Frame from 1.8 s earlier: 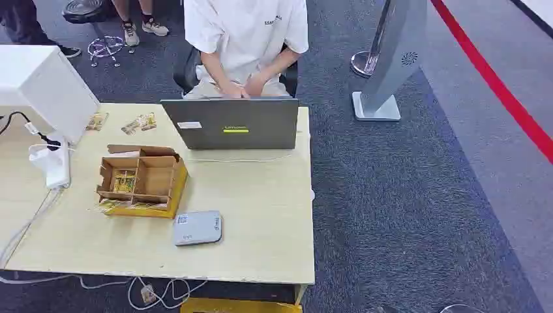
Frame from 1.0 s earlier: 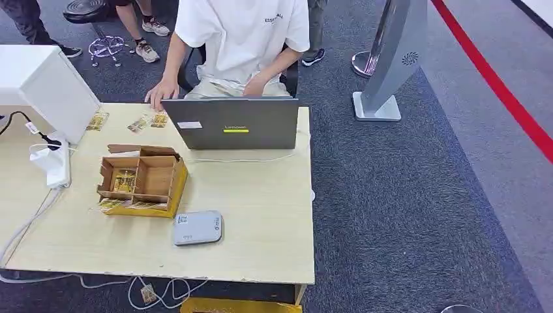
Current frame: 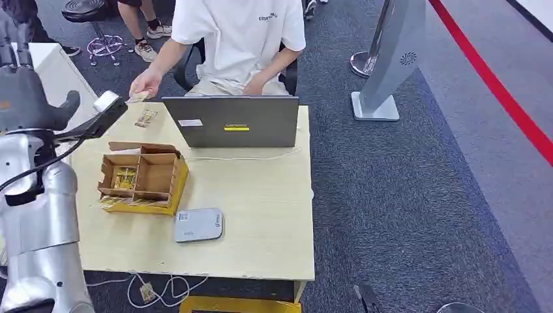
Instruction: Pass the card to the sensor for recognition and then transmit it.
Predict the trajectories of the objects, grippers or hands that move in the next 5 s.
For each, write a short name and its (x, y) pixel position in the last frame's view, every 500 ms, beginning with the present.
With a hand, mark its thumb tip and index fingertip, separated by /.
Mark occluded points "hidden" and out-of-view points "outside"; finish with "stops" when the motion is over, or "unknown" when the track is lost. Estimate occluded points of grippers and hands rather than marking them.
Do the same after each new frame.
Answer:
yellow printed card: (138, 97) (138, 83) (138, 70) (149, 62) (166, 64) (197, 101) (204, 132) (213, 165) (220, 196) (207, 211) (197, 224)
left robot hand: (74, 93)/(23, 25) (101, 89)/(67, 15) (127, 86)/(111, 5) (146, 72)/(137, 25) (167, 67)/(165, 54) (203, 102)/(203, 91) (210, 134)/(211, 123) (218, 167)/(219, 157) (222, 198)/(224, 189) (210, 214)/(212, 205) (200, 227)/(203, 216)
right robot hand: (355, 289)/(365, 286) (355, 289)/(365, 287) (355, 290)/(365, 287) (356, 291)/(365, 288) (358, 295)/(366, 291) (363, 301)/(370, 297) outside outside outside outside outside
human hand on the left: (144, 93)/(132, 96) (137, 76)/(129, 80) (130, 60)/(126, 64) (145, 47)/(146, 56) (170, 48)/(173, 60) (204, 91)/(199, 98) (200, 94)/(193, 101) (199, 96)/(192, 103) (203, 95)/(197, 102) stops
human hand on the right: (244, 92)/(248, 99) (244, 91)/(248, 99) (244, 91)/(249, 99) (245, 91)/(249, 99) (249, 91)/(254, 99) (266, 91)/(272, 99) (271, 94)/(277, 101) stops

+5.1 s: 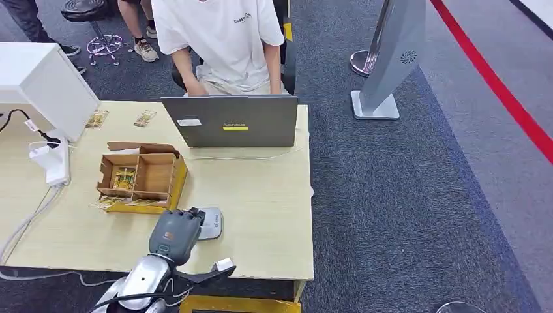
yellow printed card: (198, 226) (189, 228) (189, 172) (127, 67) (123, 40) (132, 61) (146, 84) (161, 108) (169, 122) stops
left robot hand: (200, 228)/(202, 217) (190, 233)/(193, 221) (192, 175)/(191, 164) (128, 70)/(126, 58) (124, 43)/(116, 21) (135, 65)/(122, 18) (146, 115)/(141, 71) (156, 166)/(159, 124) (151, 201)/(159, 158) (143, 208)/(149, 163) (144, 211)/(151, 167)
human hand on the left: (207, 95)/(200, 102) (207, 95)/(200, 102) (207, 95)/(200, 102) (194, 63)/(202, 67) (125, 41)/(128, 53) (131, 54)/(134, 65) (157, 71)/(156, 80) (182, 88)/(178, 95) (195, 98)/(188, 104) stops

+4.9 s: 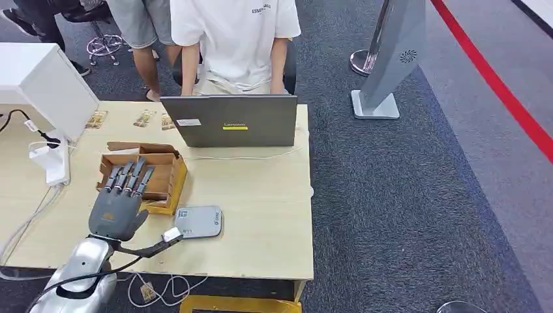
yellow printed card: (147, 204) (147, 204) (147, 204) (147, 204) (147, 204) (147, 203) (151, 200) (154, 197) (167, 184) (178, 132) (166, 80)
left robot hand: (146, 211)/(153, 167) (138, 213)/(143, 167) (134, 210)/(139, 163) (137, 209)/(143, 163) (140, 209)/(147, 163) (143, 208)/(150, 165) (146, 204)/(151, 175) (149, 200)/(151, 184) (163, 186)/(161, 177) (175, 137)/(172, 127) (165, 87)/(165, 76)
human hand on the left: (192, 99)/(186, 105) (192, 99)/(186, 105) (192, 99)/(186, 105) (193, 98)/(187, 104) (195, 97)/(188, 104) (193, 97)/(186, 103) (179, 96)/(170, 99) (164, 95)/(155, 96) (148, 89)/(138, 90) (143, 76)/(131, 80) (159, 70)/(146, 76)

